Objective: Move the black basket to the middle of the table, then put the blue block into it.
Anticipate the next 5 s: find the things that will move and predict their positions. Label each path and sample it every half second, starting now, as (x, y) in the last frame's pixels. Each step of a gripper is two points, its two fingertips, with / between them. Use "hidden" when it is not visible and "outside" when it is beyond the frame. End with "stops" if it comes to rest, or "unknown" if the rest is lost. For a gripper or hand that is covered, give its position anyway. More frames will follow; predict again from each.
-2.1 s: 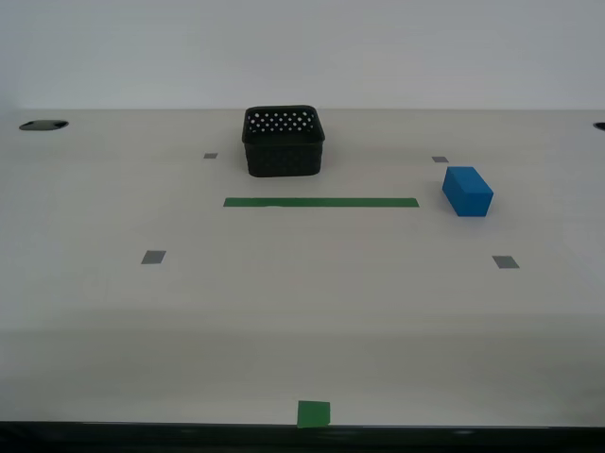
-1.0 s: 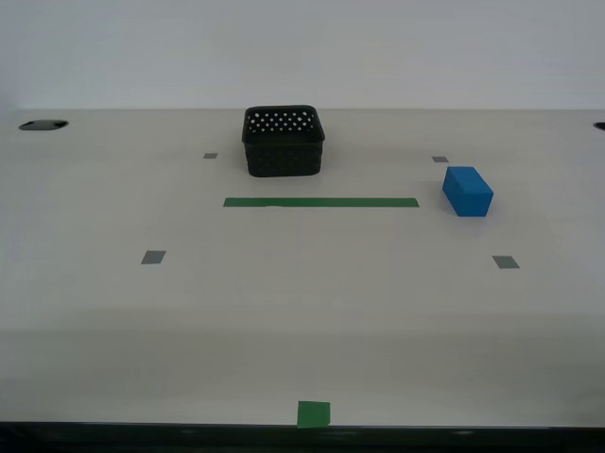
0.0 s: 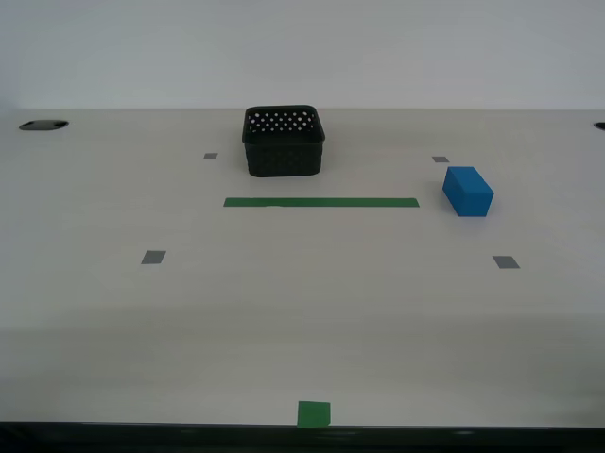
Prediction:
black perforated basket: (284, 141) (284, 141) (284, 141) (284, 141) (285, 141) (288, 141) (293, 147) (301, 166) (310, 184) (314, 192) (314, 192)
left gripper: outside outside (234, 99)/(242, 99) (230, 122)/(249, 121) (235, 138)/(254, 137) (250, 139)/(255, 138) (253, 135)/(261, 134) (257, 139)/(275, 140) (262, 143)/(288, 145) (221, 103)/(253, 107) (156, 72)/(191, 75)

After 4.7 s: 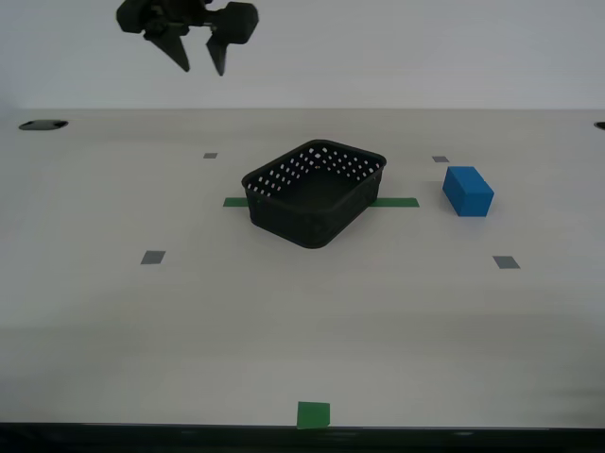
blue block: (468, 192) (468, 192) (468, 192) (467, 191) (460, 177) (430, 109) (338, 72) (325, 141) (323, 186) (332, 189) (332, 189)
left gripper: (187, 72)/(221, 76) (132, 72)/(167, 75) (87, 72)/(123, 74) (89, 71)/(125, 74) (90, 70)/(126, 73) (91, 69)/(127, 71) (91, 67)/(127, 70) (91, 66)/(127, 68) stops
right gripper: outside outside (474, 145)/(520, 150) (444, 202)/(487, 202) (447, 180)/(477, 177) (417, 111)/(452, 112) (326, 71)/(359, 77) (312, 103)/(344, 110) (302, 123)/(336, 132) stops

